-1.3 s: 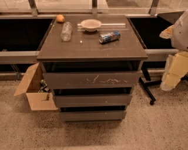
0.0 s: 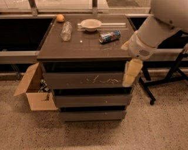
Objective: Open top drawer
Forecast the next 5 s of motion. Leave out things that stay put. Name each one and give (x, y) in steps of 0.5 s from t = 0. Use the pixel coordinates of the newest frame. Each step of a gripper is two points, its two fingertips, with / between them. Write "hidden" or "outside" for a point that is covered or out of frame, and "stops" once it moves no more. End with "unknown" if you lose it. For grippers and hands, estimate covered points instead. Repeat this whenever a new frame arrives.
grey scratched drawer: (92, 74) (92, 74) (92, 74) (92, 74) (92, 74) (92, 74) (92, 74) (92, 74) (92, 75) (92, 82) (92, 84)
robot gripper: (126, 85)/(122, 48) (120, 89)/(116, 54) (115, 93)/(110, 59) (112, 97)/(105, 65) (109, 98)/(102, 68) (107, 98)/(101, 69) (105, 97)/(100, 70) (103, 95)/(100, 70) (102, 91)/(100, 74) (99, 93)/(97, 85) (98, 93)/(96, 88)

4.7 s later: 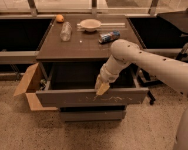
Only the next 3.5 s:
grey scratched drawer: (92, 84) (92, 84) (92, 83) (92, 83) (92, 83) (92, 84) (93, 88) (93, 92)
robot gripper: (98, 94)/(96, 89) (97, 93)/(96, 88) (97, 92)/(95, 87) (99, 100)/(93, 79) (99, 110)/(89, 81) (95, 114)/(86, 88) (90, 109)/(86, 95) (93, 114)/(87, 102)

